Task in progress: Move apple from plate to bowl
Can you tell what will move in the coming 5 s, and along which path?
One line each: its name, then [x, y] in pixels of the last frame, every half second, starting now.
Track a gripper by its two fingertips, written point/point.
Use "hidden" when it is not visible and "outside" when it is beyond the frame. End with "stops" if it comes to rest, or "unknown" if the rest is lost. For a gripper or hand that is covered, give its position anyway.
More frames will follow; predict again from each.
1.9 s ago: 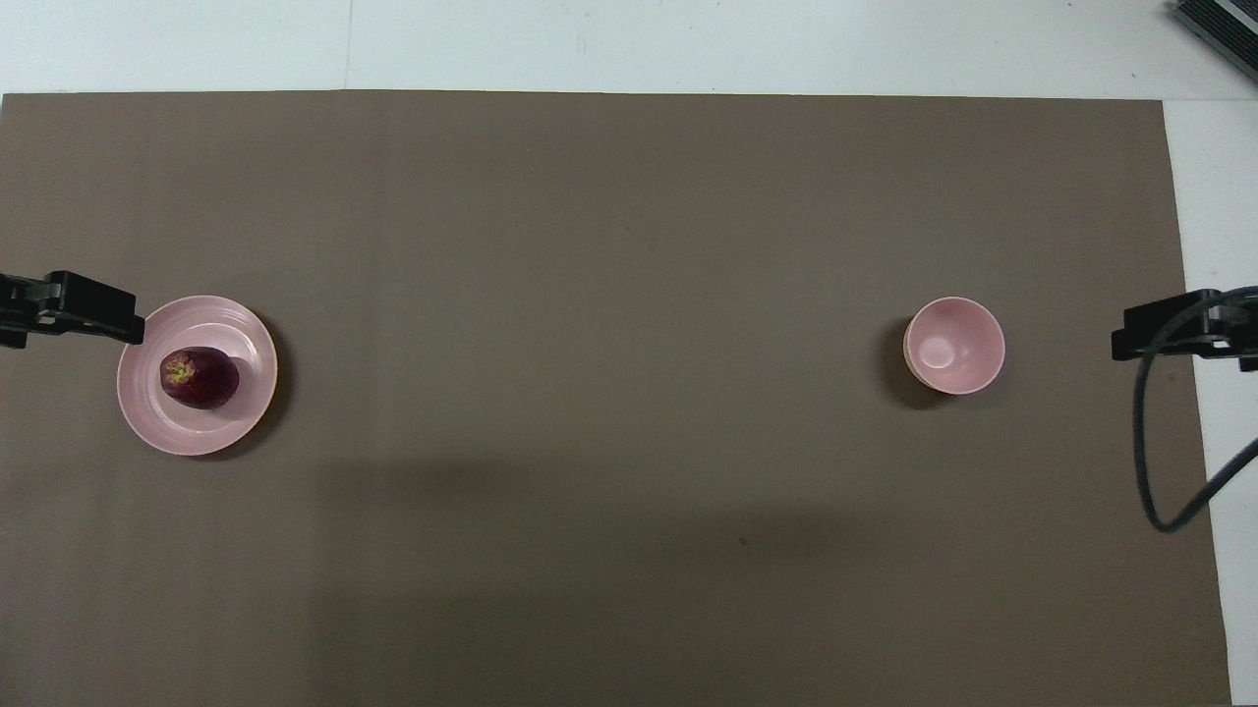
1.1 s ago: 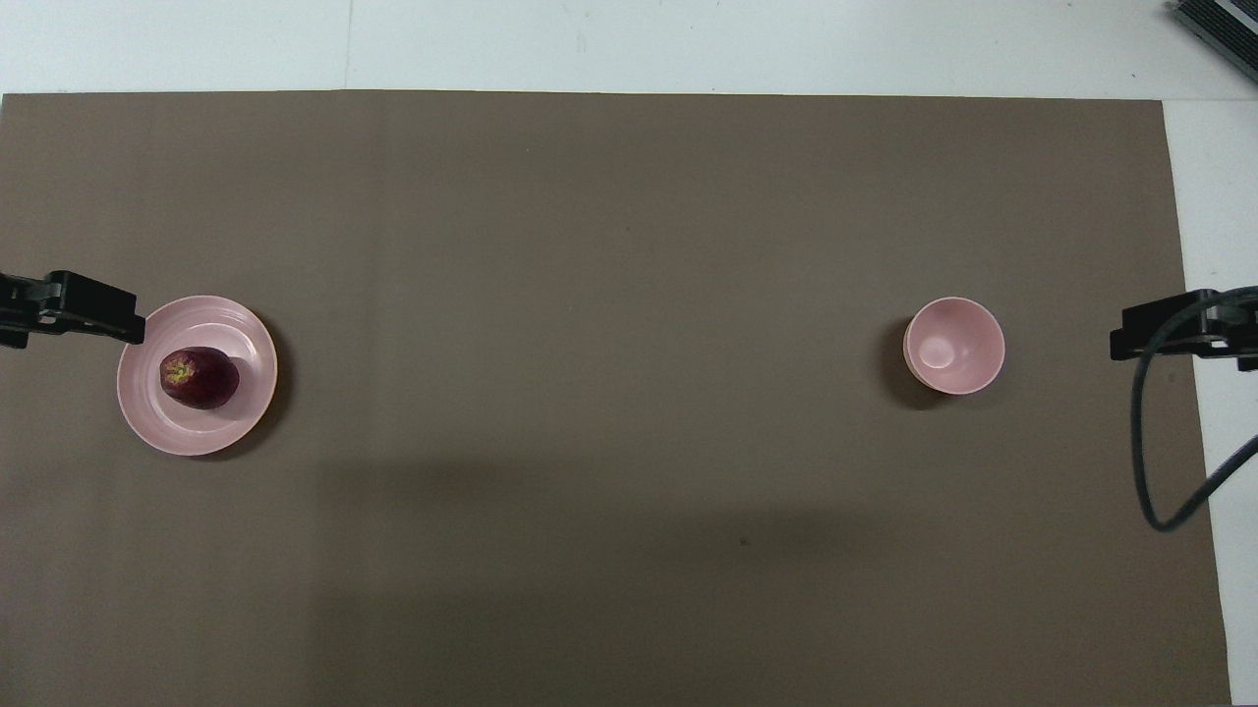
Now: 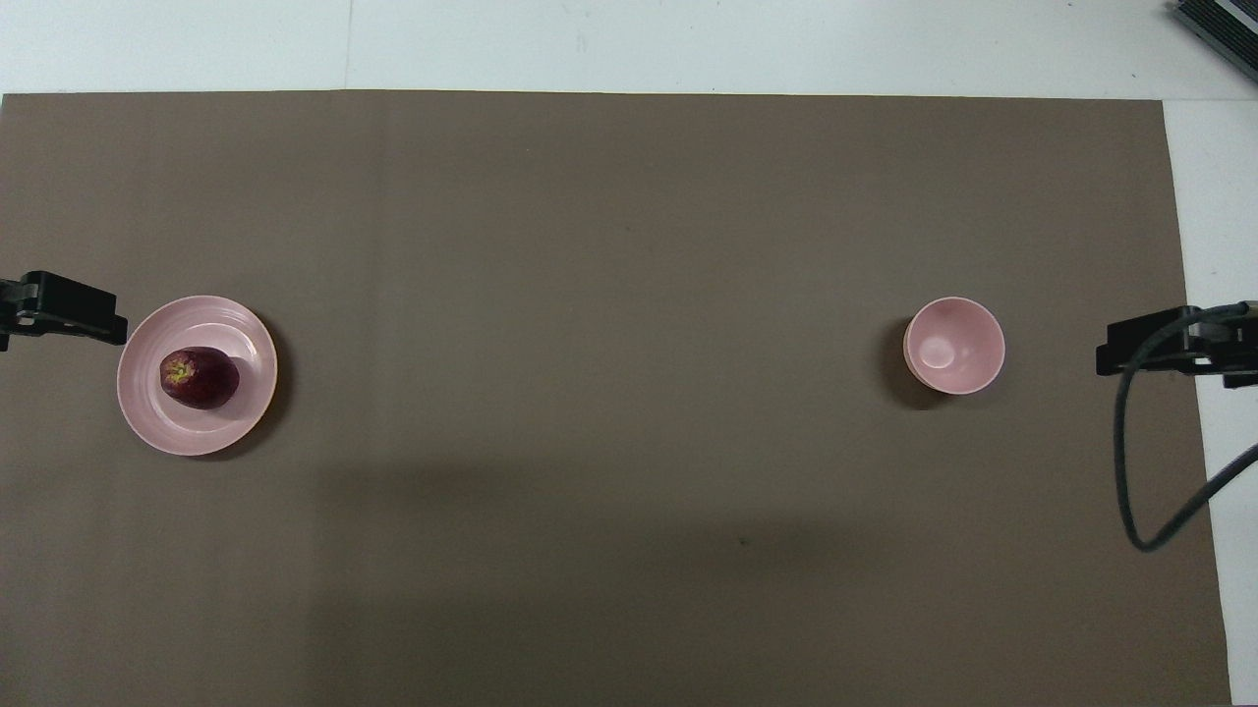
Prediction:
dark red apple: [199, 377] [199, 377] [199, 377] [199, 377] [199, 377] [199, 377] [199, 377] [199, 377] [199, 377] [186, 369] [154, 347]
robot's left gripper: [104, 336]/outside [121, 342]/[23, 343] [170, 351]/[83, 351] [202, 351]/[125, 350] [223, 363]/[150, 362] [231, 366]/[160, 365] [230, 367]/[159, 367] [230, 372]/[160, 373] [234, 379]/[167, 380] [224, 374]/[168, 374] [189, 343]/[128, 341]

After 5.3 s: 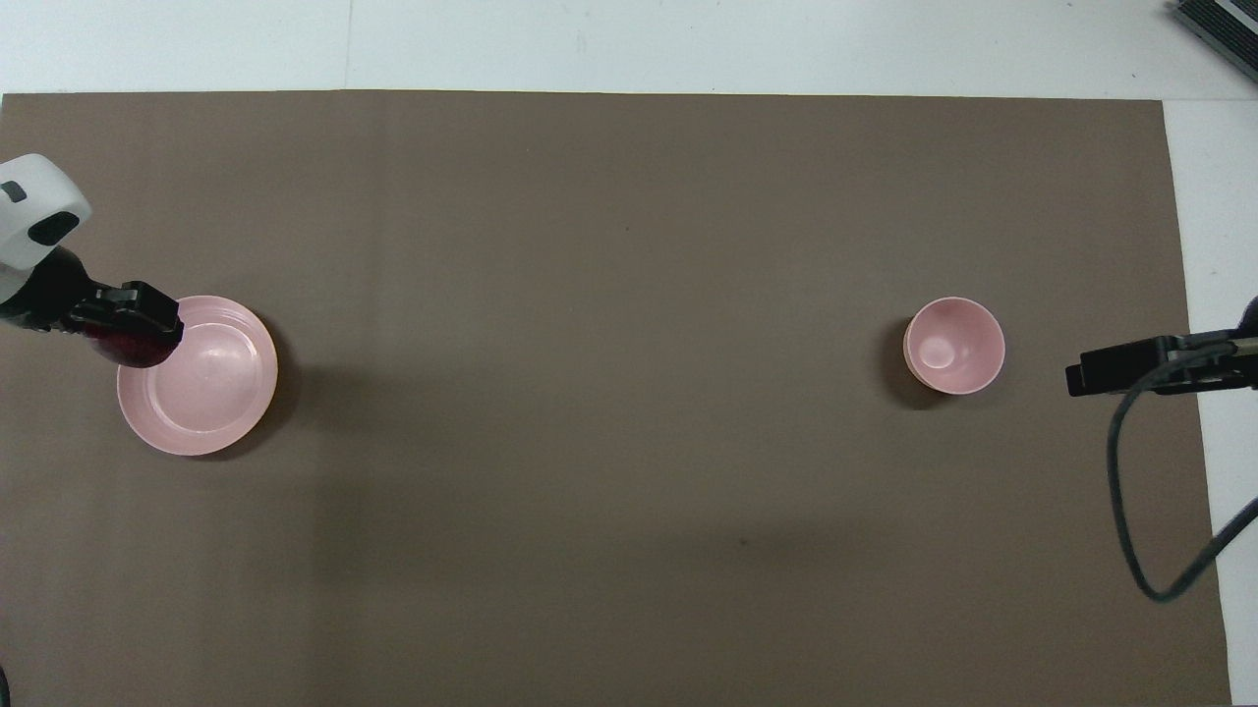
dark red apple: [136, 334] [182, 329] [343, 343] [469, 368] [584, 375] [678, 366] [720, 370] [746, 386] [770, 398] [778, 403] [786, 408]
robot's left gripper: [172, 330]/[106, 332] [239, 317]/[173, 334] [377, 324]/[319, 357] [498, 340]/[455, 393] [619, 344]/[586, 411] [711, 322]/[696, 399] [752, 335]/[742, 413] [783, 350]/[774, 430] [801, 359]/[792, 440] [801, 359]/[793, 440] [793, 346]/[784, 449]
robot's right gripper: [1178, 374]/[1069, 379] [1010, 342]/[936, 345] [886, 340]/[842, 331] [847, 348]/[816, 330] [803, 356]/[775, 336] [771, 385]/[743, 369] [773, 394]/[749, 373] [771, 397]/[748, 372] [771, 406]/[749, 382] [768, 406]/[748, 383] [774, 414]/[751, 391]

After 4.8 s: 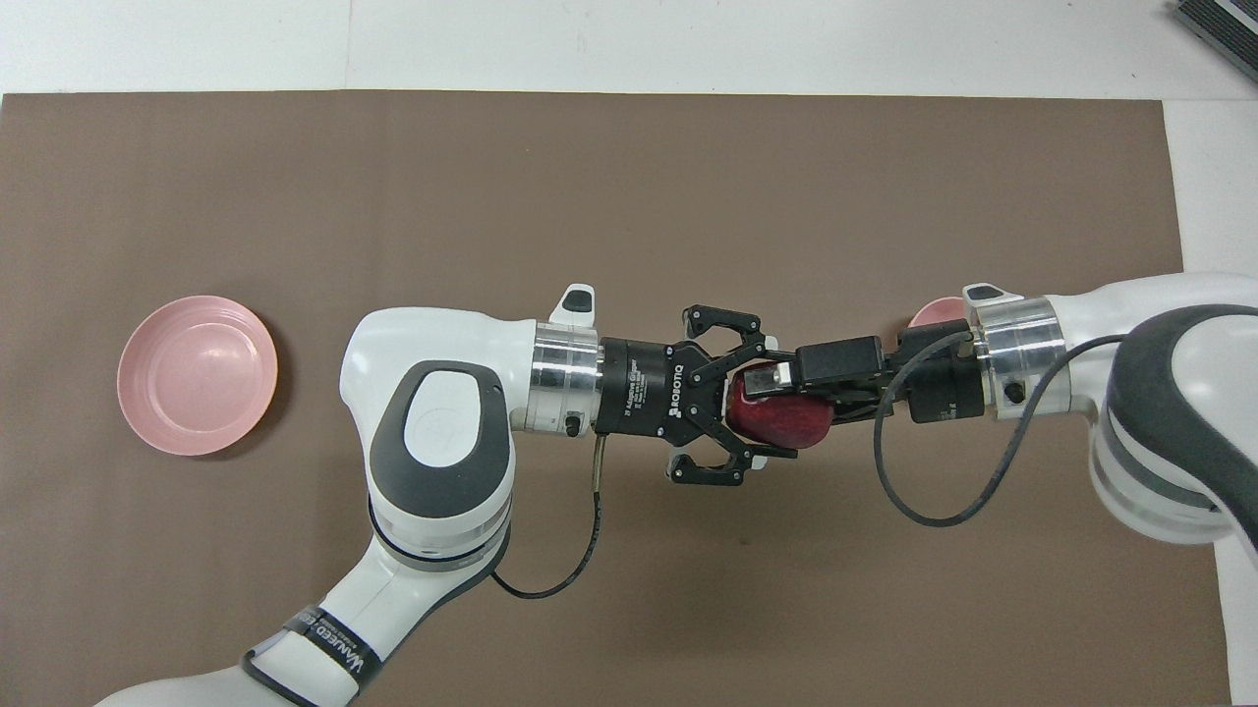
dark red apple: [780, 405] [799, 410] [846, 398] [939, 363] [961, 321] [956, 321] [954, 326] [953, 329] stops
robot's left gripper: [799, 353]/[790, 447] [784, 346]/[772, 448] [704, 344]/[679, 435] [627, 346]/[592, 426] [590, 337]/[550, 413] [531, 316]/[484, 388] [455, 311]/[399, 373] [378, 322]/[310, 360] [305, 326]/[227, 340] [221, 309]/[133, 299] [137, 311]/[40, 300]
robot's right gripper: [769, 411]/[747, 388] [801, 414]/[776, 393] [897, 403]/[858, 394] [986, 358]/[927, 368] [990, 295]/[928, 324] [991, 302]/[932, 334] [984, 310]/[927, 341] stops

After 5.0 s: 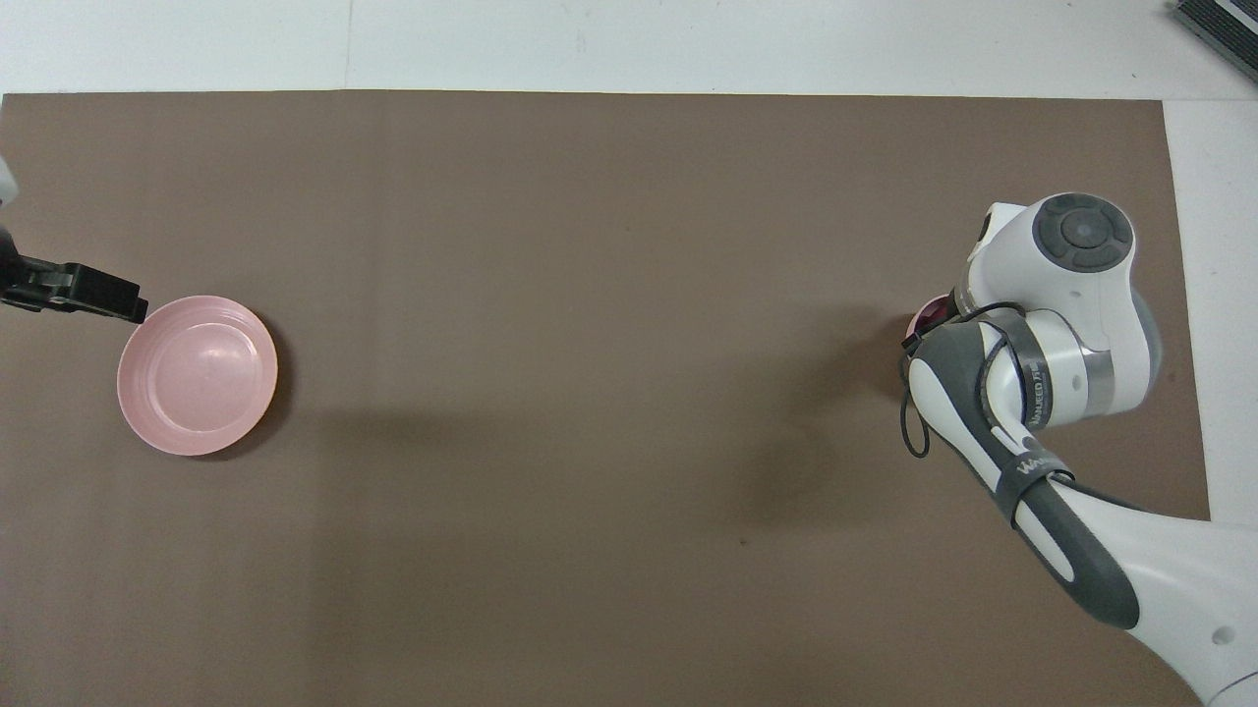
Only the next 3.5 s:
robot's left gripper: [132, 311]/[34, 301] [100, 327]/outside [92, 353]/outside [85, 360]/outside [90, 342]/outside stops
robot's right gripper: [987, 319]/[929, 349] [991, 316]/[928, 348] [1015, 297]/[940, 319] [1079, 312]/[986, 312] [1239, 352]/[1120, 343] outside/[1192, 374] stops

